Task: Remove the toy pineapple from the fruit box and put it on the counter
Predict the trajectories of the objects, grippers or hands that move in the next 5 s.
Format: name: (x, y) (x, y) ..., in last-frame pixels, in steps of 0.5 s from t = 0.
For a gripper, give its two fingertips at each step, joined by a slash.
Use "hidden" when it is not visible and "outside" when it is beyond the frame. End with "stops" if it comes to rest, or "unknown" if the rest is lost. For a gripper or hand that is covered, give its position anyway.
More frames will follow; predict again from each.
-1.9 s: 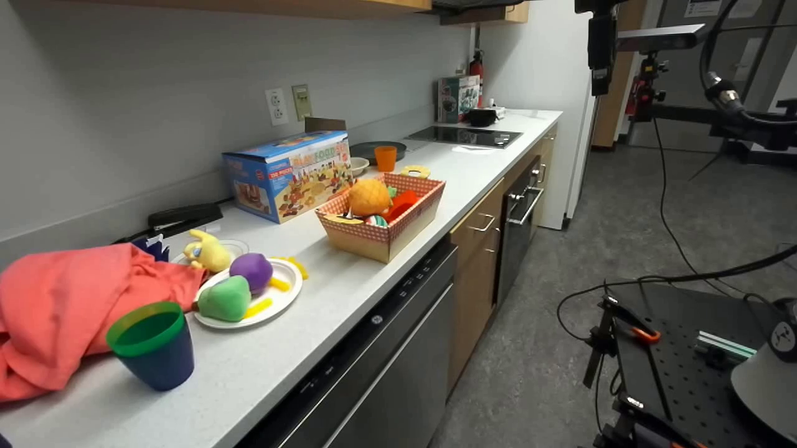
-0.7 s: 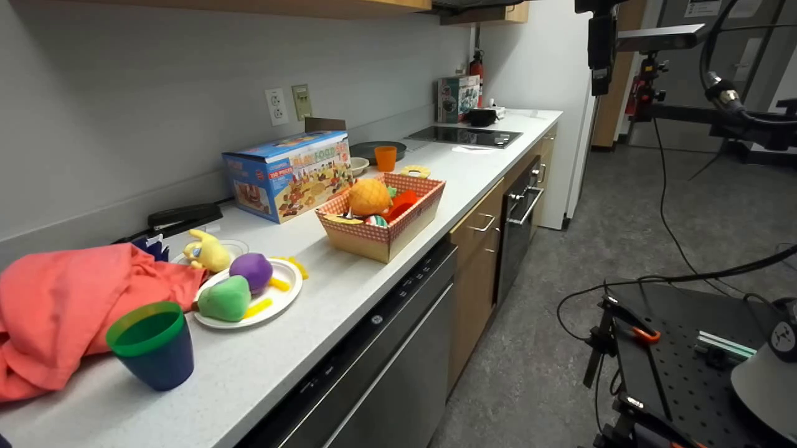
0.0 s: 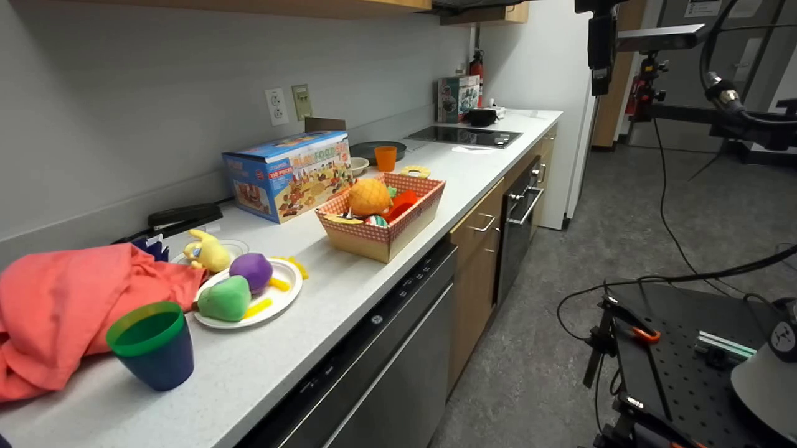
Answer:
gripper: (604, 83)/(600, 94) (604, 83)/(600, 94) (604, 83)/(600, 94) (604, 83)/(600, 94) (604, 83)/(600, 94) (604, 83)/(600, 94) (604, 83)/(600, 94) (605, 85)/(600, 96) (587, 103)/(577, 115) (541, 141)/(528, 156) (516, 121)/(499, 134)

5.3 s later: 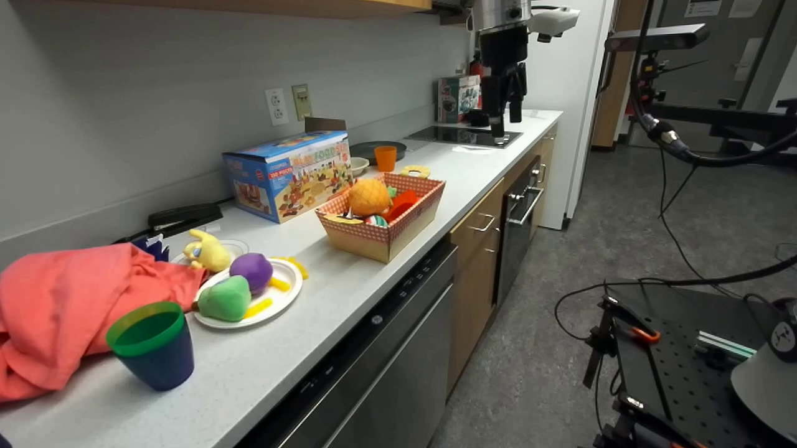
gripper: (515, 122)/(498, 135) (504, 129)/(486, 142) (464, 129)/(444, 141) (419, 142)/(394, 152) (388, 165)/(359, 174) (378, 174)/(348, 183) stops

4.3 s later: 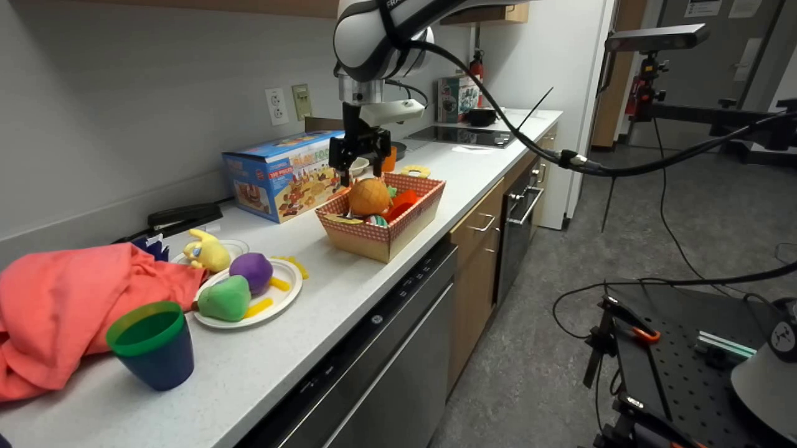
plush toy pineapple: (372, 198) (372, 198) (372, 198) (372, 198) (372, 199) (372, 202) (374, 202) (376, 182) (378, 163) (393, 151) (416, 142)
gripper: (376, 175)/(346, 184) (376, 175)/(346, 184) (376, 175)/(346, 184) (376, 175)/(346, 184) (381, 177)/(351, 187) (377, 194)/(362, 199) (373, 195)/(369, 197) (379, 190)/(375, 192) (377, 169)/(373, 170) (389, 125)/(384, 126) (420, 116)/(416, 117)

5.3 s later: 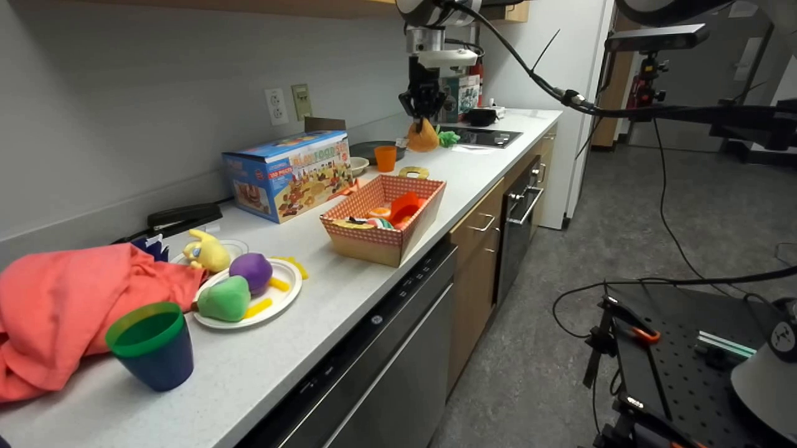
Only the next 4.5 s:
plush toy pineapple: (428, 138) (425, 169) (425, 175) stops
gripper: (426, 132)/(421, 132) (423, 164)/(418, 165) (422, 167)/(417, 168) (422, 162)/(415, 162) (440, 148)/(418, 151) (441, 140)/(416, 143) (440, 126)/(414, 127) (439, 118)/(413, 119) stops

